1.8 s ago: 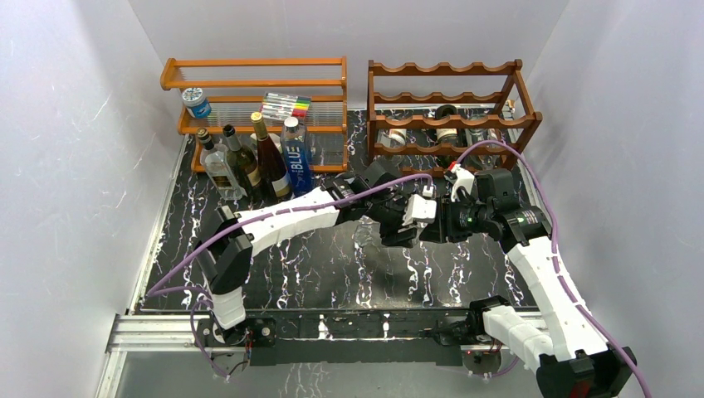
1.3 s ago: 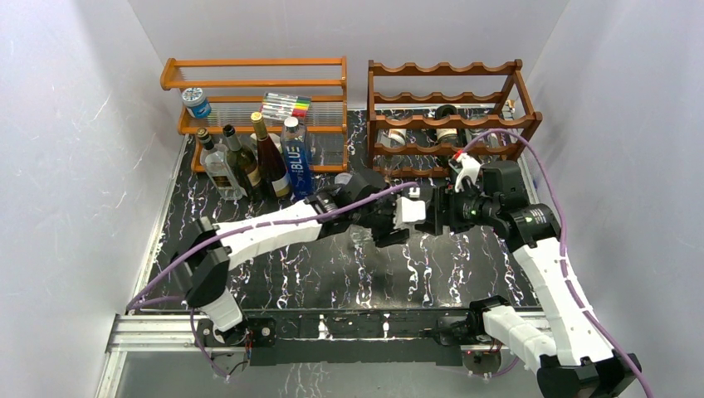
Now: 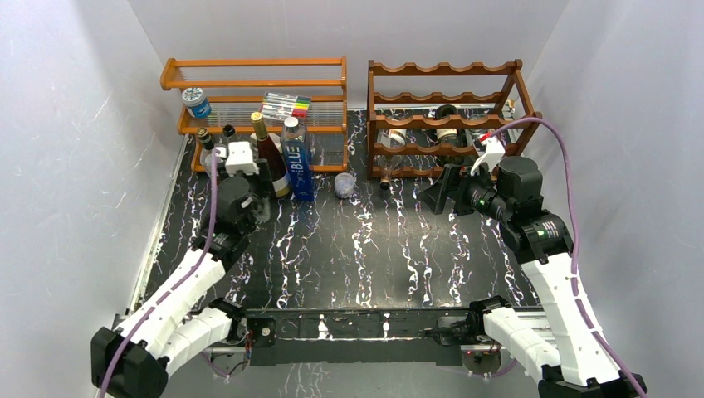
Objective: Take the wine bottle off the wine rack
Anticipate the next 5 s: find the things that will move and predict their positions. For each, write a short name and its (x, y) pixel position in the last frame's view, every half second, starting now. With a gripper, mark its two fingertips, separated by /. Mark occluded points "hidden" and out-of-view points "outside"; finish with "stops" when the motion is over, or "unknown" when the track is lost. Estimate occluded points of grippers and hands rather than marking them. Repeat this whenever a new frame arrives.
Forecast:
clear empty glass bottle: (254, 201) (247, 201) (240, 200) stops
robot's left gripper: (247, 168)/(266, 167) (225, 177)/(242, 172) (219, 179)/(247, 173) (210, 177)/(243, 167) (251, 141)/(285, 153) (346, 157)/(363, 184) (335, 162)/(357, 189) (322, 156)/(349, 181) (331, 166)/(357, 193) stops
robot's right gripper: (419, 194)/(446, 191) (419, 195)/(446, 192) (419, 197)/(446, 194) (418, 196)/(445, 194) (412, 199)/(438, 199) (413, 207)/(439, 212) (440, 191)/(466, 202) (451, 188)/(475, 198) (448, 178)/(466, 189) (446, 169)/(457, 178) (445, 173)/(450, 177)

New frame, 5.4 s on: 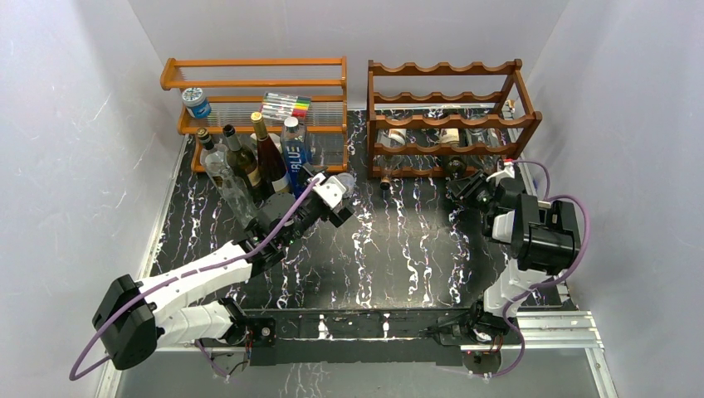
dark green wine bottle with cream label: (452, 153) (450, 162) (450, 165) (450, 164) (450, 168) (451, 177) (454, 187) (451, 201) (439, 214) (407, 226) (391, 233)
robot's left gripper: (332, 169)/(356, 196) (333, 170)/(357, 198) (340, 174)/(362, 203) (374, 161)/(392, 186) (409, 146)/(424, 164) (415, 130)/(432, 148) (415, 133)/(432, 151) (416, 137)/(432, 155) (414, 154)/(428, 187) (418, 210)/(417, 246) (409, 215)/(406, 248)
robot's right gripper: (449, 182)/(455, 186) (448, 194)/(454, 198) (447, 197)/(454, 201) (448, 191)/(454, 195) (448, 191)/(454, 195) (452, 202)/(459, 207) (454, 218)/(461, 224) (454, 232)/(462, 238) (448, 229)/(457, 234) (418, 235)/(428, 236) (414, 237)/(424, 237)

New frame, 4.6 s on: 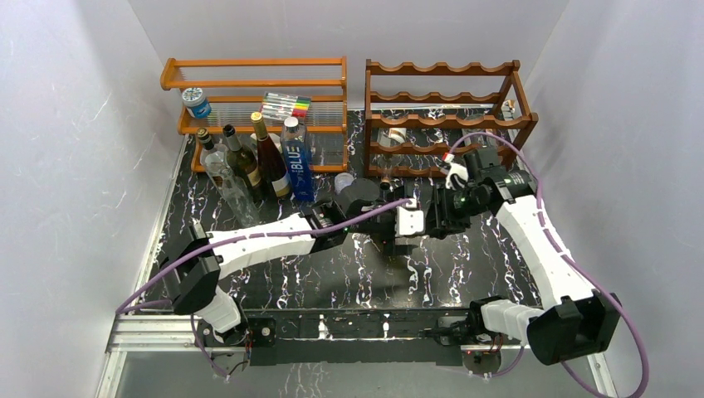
dark green wine bottle with cream label: (400, 229) (390, 233) (380, 235) (357, 238) (312, 216) (282, 204) (273, 200) stops
robot's left gripper: (420, 208)/(419, 245) (408, 214)/(406, 249) (403, 216)/(403, 242) (369, 216)/(378, 241) (308, 183)/(330, 198) (270, 176)/(295, 180) (262, 182)/(287, 183) (259, 183)/(285, 183) (253, 171)/(286, 172) (232, 130)/(271, 134) (199, 104)/(245, 106)
robot's right gripper: (420, 232)/(430, 234) (415, 237)/(424, 237) (410, 233)/(423, 233) (400, 192)/(427, 187) (401, 170)/(428, 165) (402, 173)/(429, 168) (403, 174)/(430, 170) (403, 177)/(430, 173) (403, 177)/(431, 173) (424, 172)/(457, 169) (499, 128)/(547, 132)

